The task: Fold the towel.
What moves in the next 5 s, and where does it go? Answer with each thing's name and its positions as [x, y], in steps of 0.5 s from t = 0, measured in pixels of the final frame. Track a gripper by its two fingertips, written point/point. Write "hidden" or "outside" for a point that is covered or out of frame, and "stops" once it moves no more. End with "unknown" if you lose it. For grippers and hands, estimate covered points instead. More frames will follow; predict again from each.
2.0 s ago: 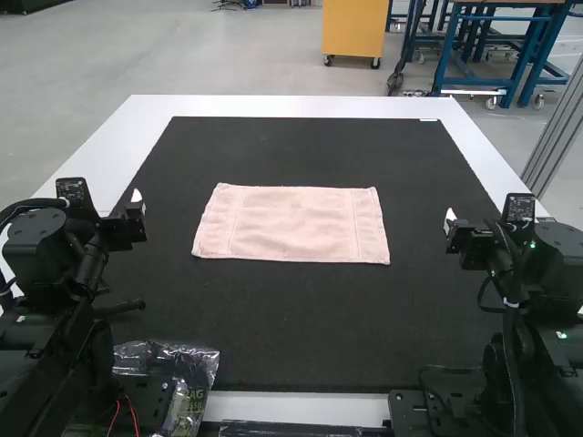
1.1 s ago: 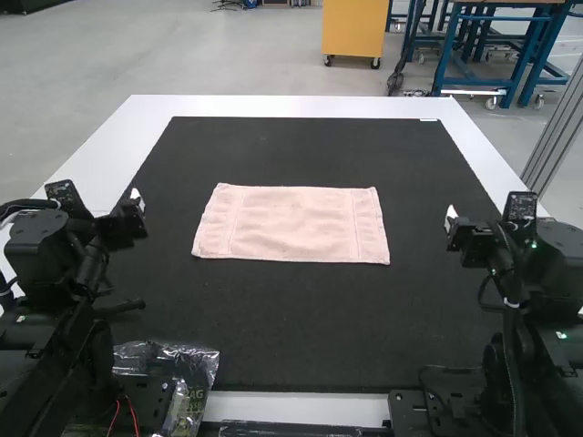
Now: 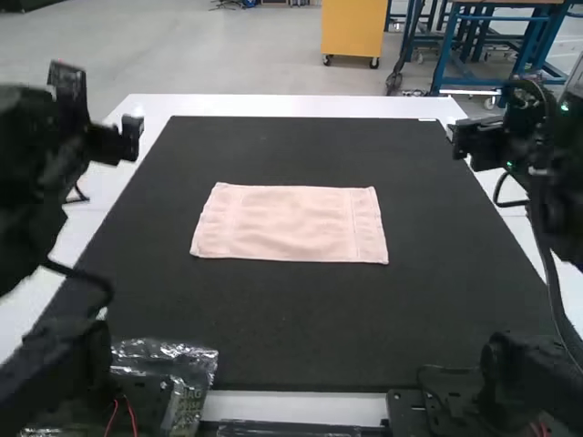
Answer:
robot's left gripper: [78, 97]/[139, 110] [146, 176]/[185, 178] [167, 196]/[201, 197] [181, 197]/[213, 200] [188, 199]/[218, 202] [192, 200]/[221, 203] [194, 199]/[222, 203] [209, 200]/[209, 200] [204, 194]/[204, 194] [195, 202]/[195, 202] [190, 211]/[190, 211]
robot's right gripper: [450, 117]/[505, 102] [395, 187]/[430, 187] [362, 199]/[394, 198] [358, 197]/[388, 195] [355, 196]/[386, 193] [355, 200]/[384, 197] [355, 202]/[384, 198] [372, 199]/[372, 199] [378, 180]/[378, 180] [386, 197]/[386, 197] [392, 209]/[392, 209]

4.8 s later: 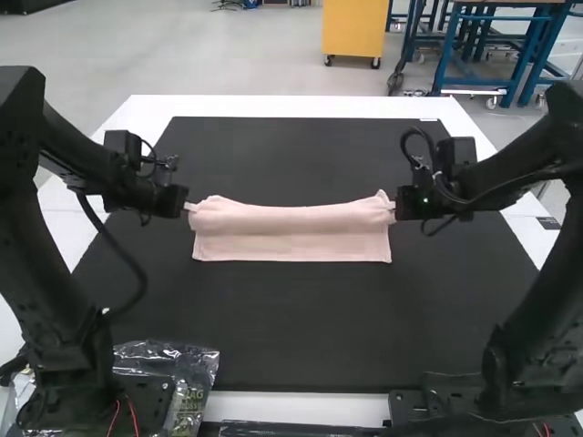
pink towel: [291, 230] [291, 236] [291, 241] [291, 244] [292, 244] [316, 241] [342, 236] [320, 236] [304, 237] [296, 238] [294, 238]
robot's left gripper: [192, 209]/[192, 209] [189, 222]/[189, 222] [159, 233]/[192, 238] [152, 222]/[186, 223] [151, 216]/[185, 217] [151, 216]/[185, 216] [159, 210]/[193, 210] [159, 207]/[193, 208] [160, 211]/[193, 212] [160, 211]/[193, 212] [149, 207]/[183, 204]
robot's right gripper: [390, 202]/[390, 202] [393, 230]/[393, 230] [379, 243]/[410, 239] [368, 240]/[398, 236] [371, 240]/[380, 239] [420, 228]/[420, 228] [401, 220]/[401, 220] [336, 211]/[336, 211] [295, 223]/[295, 223] [265, 219]/[269, 218] [228, 151]/[256, 146]

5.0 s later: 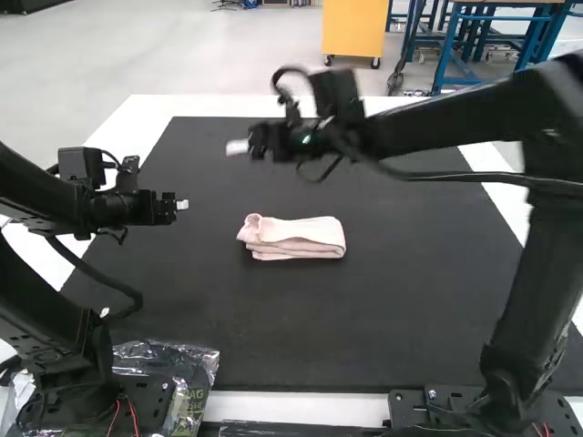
robot's left gripper: [149, 207]/[183, 204] [151, 187]/[186, 185] [150, 186]/[185, 183] [151, 188]/[186, 183] [153, 187]/[188, 182] [154, 136]/[190, 131] [128, 38]/[172, 36] outside/[64, 8] [40, 73]/[107, 82] [114, 181]/[163, 185] [113, 199]/[162, 200]
robot's right gripper: [228, 151]/[256, 146] [299, 153]/[299, 153] [284, 186]/[284, 186] [279, 210]/[279, 210] [270, 236]/[270, 236] [285, 123]/[299, 121] outside outside [517, 94]/outside [454, 197]/[509, 194] [449, 210]/[502, 207]

